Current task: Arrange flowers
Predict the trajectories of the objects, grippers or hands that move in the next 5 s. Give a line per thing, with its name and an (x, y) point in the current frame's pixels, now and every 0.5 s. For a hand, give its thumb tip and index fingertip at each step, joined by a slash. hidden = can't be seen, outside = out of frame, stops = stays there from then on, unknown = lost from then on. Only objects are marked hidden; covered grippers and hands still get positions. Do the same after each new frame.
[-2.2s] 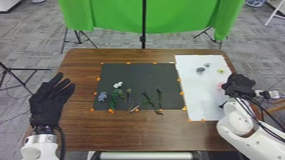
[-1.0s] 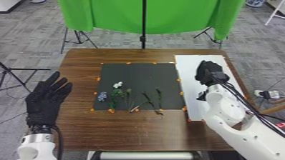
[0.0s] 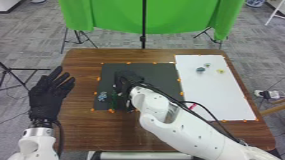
dark blue flower: (200, 70) (200, 70) (200, 70) hidden hidden hidden hidden hidden hidden (137, 100) (137, 100)
left hand: (44, 76)/(60, 67) (45, 77)/(61, 68) (46, 78)/(63, 69) (47, 79)/(64, 70) stops
right hand: (118, 92)/(118, 86) (121, 89)/(121, 79) (123, 85)/(125, 72) (169, 64)/(175, 53) (193, 69)/(199, 63) (195, 75)/(199, 70) (182, 73)/(185, 68) (144, 81)/(145, 74) (136, 98)/(137, 91) (134, 96)/(137, 86) (172, 75)/(178, 66)

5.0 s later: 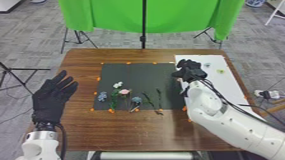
yellow flower: (220, 71) (220, 71) hidden hidden hidden hidden hidden (147, 94) stops
left hand: (48, 80)/(65, 71) (49, 81)/(66, 72) (51, 80)/(67, 72) (54, 82)/(70, 73) (58, 84)/(73, 76) (65, 76)/(80, 69) (72, 71)/(86, 64) (75, 69)/(90, 63) (77, 68)/(91, 61) (79, 66)/(94, 60) (80, 65)/(95, 58)
right hand: (172, 75)/(178, 66) (219, 61)/(228, 52) (216, 72)/(221, 66) (195, 73)/(198, 67) (169, 71)/(171, 65) (158, 87)/(160, 81) (151, 92)/(152, 85) (146, 91)/(148, 83) (154, 81)/(158, 72) (185, 64)/(192, 55) (199, 64)/(205, 57)

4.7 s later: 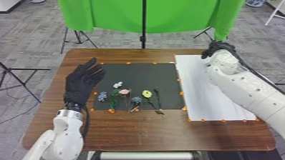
left hand: (80, 65)/(95, 59) (81, 64)/(95, 58) (80, 66)/(94, 59) (79, 66)/(94, 59) (78, 67)/(93, 60) (77, 68)/(92, 60) (75, 68)/(91, 62) stops
right hand: (202, 57)/(210, 49) (198, 68)/(202, 63) (200, 67)/(204, 62) (207, 58)/(214, 51) (202, 61)/(208, 54) (196, 64)/(201, 58) (187, 71)/(191, 65) (186, 75)/(191, 68) (193, 75)/(198, 66) (190, 75)/(194, 68) (176, 86)/(179, 80)

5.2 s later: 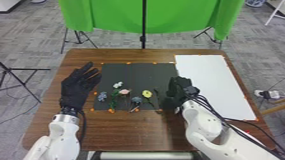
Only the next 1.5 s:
left hand: (76, 69)/(91, 63) (76, 70)/(91, 63) (76, 72)/(90, 64) (75, 75)/(89, 67)
right hand: (167, 94)/(171, 88) (163, 95)/(170, 88) (183, 70)/(178, 66) (198, 55)/(182, 53)

